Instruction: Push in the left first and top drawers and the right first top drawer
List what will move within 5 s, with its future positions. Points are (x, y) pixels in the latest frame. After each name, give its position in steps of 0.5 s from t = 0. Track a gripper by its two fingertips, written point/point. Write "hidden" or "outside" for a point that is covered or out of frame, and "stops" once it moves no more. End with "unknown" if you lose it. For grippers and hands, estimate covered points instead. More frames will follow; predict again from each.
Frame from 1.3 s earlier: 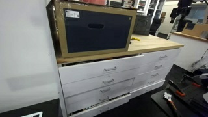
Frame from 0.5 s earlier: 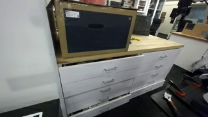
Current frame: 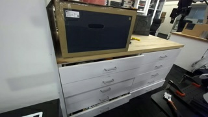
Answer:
gripper: (180, 22)/(172, 23) (179, 27)/(171, 29) (181, 36)/(172, 38) (182, 45)/(172, 47) (184, 51)/(173, 53) (185, 52)/(174, 54) (182, 53)/(172, 54) (171, 52)/(162, 54) (161, 55)/(153, 58) (159, 56)/(154, 60) (161, 57)/(160, 63)

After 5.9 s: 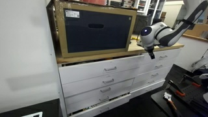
gripper: (148, 51)/(152, 58) (143, 55)/(148, 62) (144, 58)/(146, 62) (145, 60)/(145, 60) (143, 59)/(143, 59) (140, 58)/(140, 58) (140, 58)/(140, 58) (140, 58)/(140, 58) (140, 60)/(140, 60) (142, 65)/(142, 65) (143, 69)/(143, 69)

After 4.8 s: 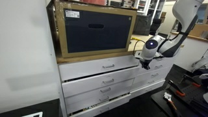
gripper: (143, 67)/(143, 67) (142, 70)/(142, 71) (138, 71)/(138, 71) (135, 71)/(135, 72) (134, 71)/(134, 71) (133, 70)/(133, 70) (134, 70)/(134, 70) (137, 70)/(137, 70) (142, 67)/(142, 67) (145, 61)/(145, 61) (145, 61)/(145, 61)

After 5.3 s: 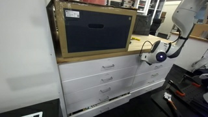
gripper: (145, 60)/(145, 61) (144, 60)/(144, 60) (144, 60)/(144, 60) (145, 59)/(145, 59) (149, 62)/(150, 62) (153, 59)/(153, 59) (154, 51)/(154, 51) (156, 44)/(156, 44) (155, 38)/(154, 38) (153, 33)/(153, 33) (153, 31)/(153, 31)

